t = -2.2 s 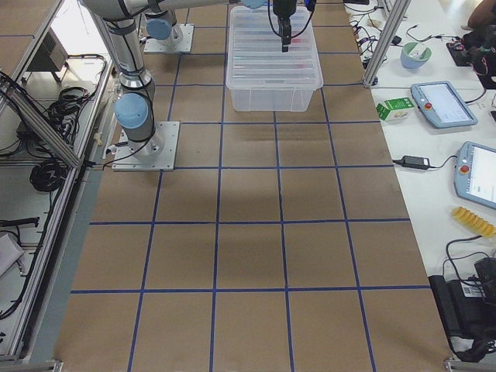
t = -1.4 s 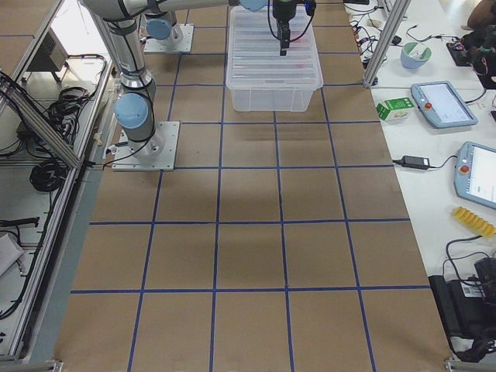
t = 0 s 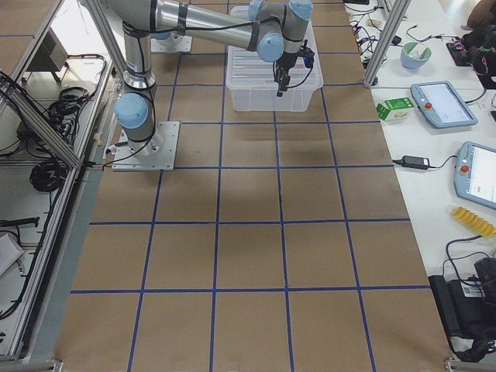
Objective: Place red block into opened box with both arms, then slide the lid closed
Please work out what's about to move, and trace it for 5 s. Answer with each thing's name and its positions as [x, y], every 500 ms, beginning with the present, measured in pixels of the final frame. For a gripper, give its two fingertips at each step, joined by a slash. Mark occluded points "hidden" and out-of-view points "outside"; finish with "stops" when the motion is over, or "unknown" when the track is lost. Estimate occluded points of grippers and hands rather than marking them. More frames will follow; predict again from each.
clear plastic lid: [274, 47] [275, 52] [276, 58] [277, 63] [277, 68] [278, 72] stops
robot's right gripper: [277, 82]/[279, 96] [277, 92]/[280, 105] [281, 100]/[282, 113] [282, 105]/[283, 118] [283, 112]/[284, 126] [283, 117]/[284, 131] [281, 119]/[282, 134] [280, 119]/[283, 134] [280, 117]/[285, 133] [284, 104]/[289, 120] [287, 57]/[290, 74]

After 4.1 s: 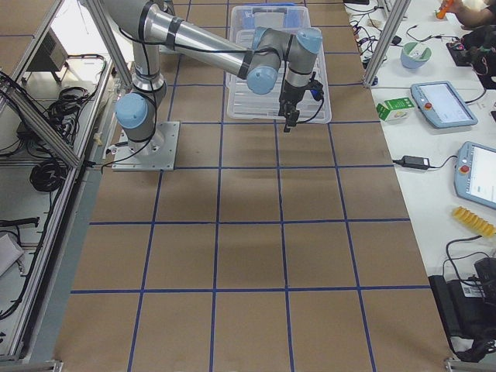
robot's left gripper: outside outside outside outside outside/[267, 4] [266, 8]/[268, 15] [267, 12]/[268, 17] [269, 7]/[270, 10] outside outside/[275, 1] [270, 15]/[270, 19]
robot's right gripper: [281, 117]/[286, 132] [286, 92]/[290, 109] [286, 47]/[287, 63] [285, 41]/[284, 56] stops

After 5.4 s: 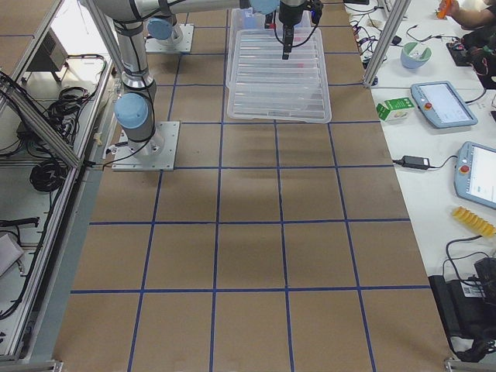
clear plastic lid: [279, 76] [279, 76] [279, 76] [279, 76] [279, 76] [279, 74] [278, 66] [277, 55] [277, 49] stops
robot's left gripper: [267, 24]/[268, 27] [265, 34]/[265, 37] [263, 36]/[263, 41] [271, 15]/[273, 25] outside outside outside stops
robot's right gripper: [286, 44]/[285, 59] [287, 47]/[287, 63] [292, 65]/[293, 83] [291, 85]/[292, 104] [285, 113]/[287, 132] [277, 126]/[278, 144] [279, 115]/[283, 132] [283, 101]/[288, 117] [285, 93]/[291, 108] [285, 91]/[292, 106] [289, 67]/[294, 82]

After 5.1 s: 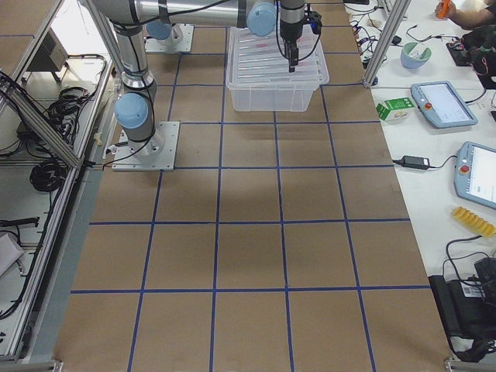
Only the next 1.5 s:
robot's right gripper: [288, 57]/[292, 72] [281, 43]/[284, 58] [275, 40]/[278, 55] [275, 40]/[278, 55]

